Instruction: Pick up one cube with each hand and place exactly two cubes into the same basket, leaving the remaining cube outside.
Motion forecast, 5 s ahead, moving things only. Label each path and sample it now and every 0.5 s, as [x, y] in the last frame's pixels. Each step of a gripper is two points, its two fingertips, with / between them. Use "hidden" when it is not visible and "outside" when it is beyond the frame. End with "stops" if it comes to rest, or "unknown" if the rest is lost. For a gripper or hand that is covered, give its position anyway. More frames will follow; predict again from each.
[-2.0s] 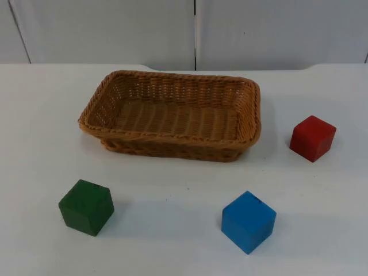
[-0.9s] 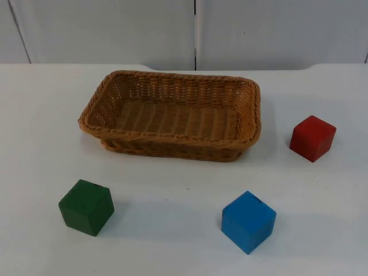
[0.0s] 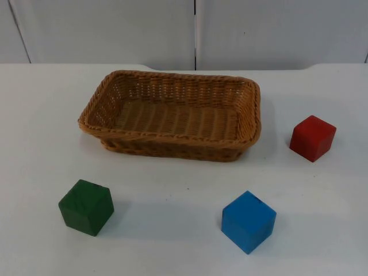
robot's left gripper: outside outside outside outside outside/[24, 143] outside/[53, 137] [48, 141]/[100, 155] [53, 161]/[106, 171] [60, 179]/[111, 190] [60, 186]/[108, 201] [62, 192]/[109, 207]
robot's right gripper: outside outside outside outside outside [288, 184]/[334, 155] [262, 187]/[314, 160] [239, 185]/[290, 161] [232, 201]/[281, 176] [227, 214]/[273, 188] [229, 236]/[273, 210]

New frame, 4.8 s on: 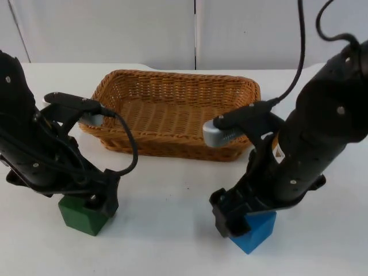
green cube: [86, 207] [86, 207] [79, 195] [67, 143] [57, 99] [54, 88] [60, 69] [75, 59] [101, 69] [119, 83] [126, 95]
blue cube: [248, 222] [248, 222] [254, 208] [265, 147] [276, 92] [277, 78] [269, 81] [261, 79] [244, 80] [223, 94] [219, 105]
robot's left gripper: [61, 194]/[108, 209] [62, 191]/[109, 206] [72, 209]/[97, 217] [62, 143]/[90, 150] [45, 97]/[76, 104] [45, 95]/[76, 102] [47, 81]/[79, 88] [68, 62]/[98, 67] [100, 72]/[127, 75] [118, 87]/[142, 90] [123, 96]/[146, 99]
robot's right gripper: [227, 228]/[273, 201] [229, 238]/[273, 212] [240, 232]/[264, 218] [247, 156]/[275, 143] [260, 90]/[291, 80] [258, 89]/[289, 79] [254, 91]/[284, 81] [252, 88]/[280, 79] [223, 85]/[247, 76] [202, 99]/[224, 89] [203, 108]/[223, 100]

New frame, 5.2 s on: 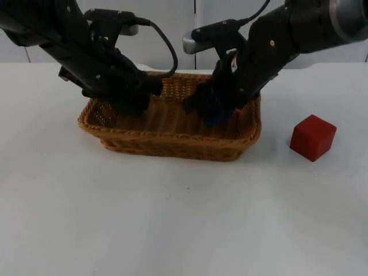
green cube: [129, 99] [131, 103] [146, 101] [150, 100] stops
blue cube: [217, 109] [215, 114] [209, 115] stops
robot's left gripper: [124, 101]/[146, 105] [124, 103]/[146, 106] [115, 83]/[154, 89] [98, 1]/[145, 7] outside outside outside outside outside outside outside
robot's right gripper: [202, 113]/[222, 105] [202, 115]/[222, 107] [199, 98]/[228, 88] [218, 23]/[252, 13] outside outside outside outside outside outside outside

